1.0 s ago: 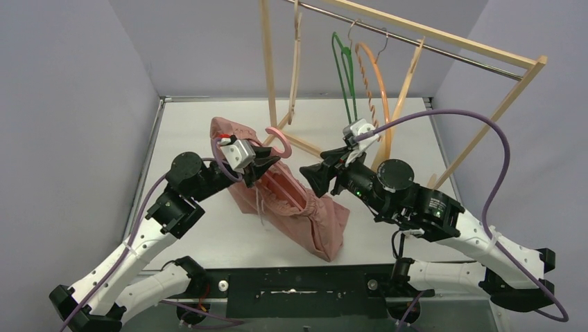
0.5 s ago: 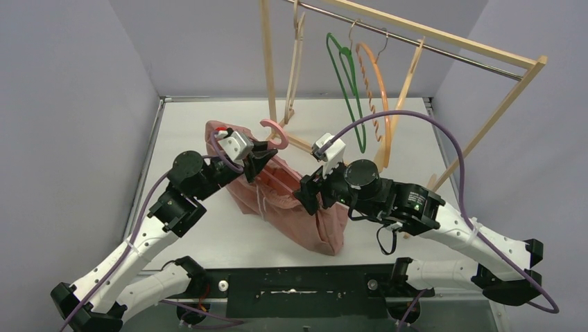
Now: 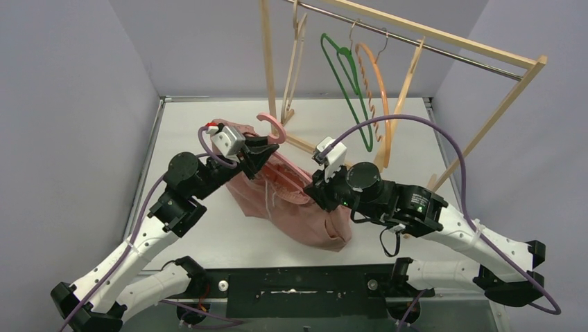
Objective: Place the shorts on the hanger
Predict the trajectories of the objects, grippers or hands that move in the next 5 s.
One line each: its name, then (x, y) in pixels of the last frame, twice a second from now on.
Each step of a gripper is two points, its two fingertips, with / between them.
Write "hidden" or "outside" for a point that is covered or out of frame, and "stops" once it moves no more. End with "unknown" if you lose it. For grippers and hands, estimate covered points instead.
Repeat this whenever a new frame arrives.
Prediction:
pink shorts: (284, 194) (292, 199) (317, 188) (314, 155) (312, 122) (311, 98) (316, 87) (321, 83) (323, 83) (324, 87) (323, 94)
pink plastic hanger: (276, 162) (294, 165) (332, 153) (326, 117) (319, 80) (314, 62) (316, 59) (324, 53) (326, 47) (326, 42) (325, 41)
robot's left gripper: (274, 139)/(276, 141) (267, 129)/(277, 138) (254, 125)/(267, 133) (241, 139)/(265, 152) (233, 162)/(255, 176) stops
robot's right gripper: (306, 187)/(307, 186) (322, 192)/(324, 190) (356, 182)/(358, 181) (338, 147)/(341, 146) (328, 110)/(330, 110) (317, 103)/(320, 103) (322, 97)/(324, 98) (328, 92)/(330, 92) (329, 82)/(332, 83) (326, 82)/(328, 82) (324, 80)/(326, 80)

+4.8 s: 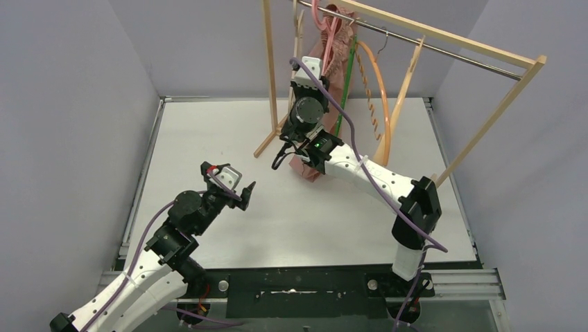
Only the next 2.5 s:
pink shorts: (324, 91) (320, 101) (316, 109) (314, 113) stops
pink plastic hanger: (327, 40) (321, 44) (318, 48) stops
robot's left gripper: (230, 164)/(253, 179) (231, 164)/(254, 180) (230, 164)/(253, 179) (216, 147)/(243, 158) (212, 144)/(237, 155) (213, 156)/(237, 167)
robot's right gripper: (325, 79)/(327, 80) (307, 84)/(319, 86) (303, 87)/(337, 92) (315, 113)/(352, 111) (343, 149)/(377, 143) (342, 173)/(371, 168)

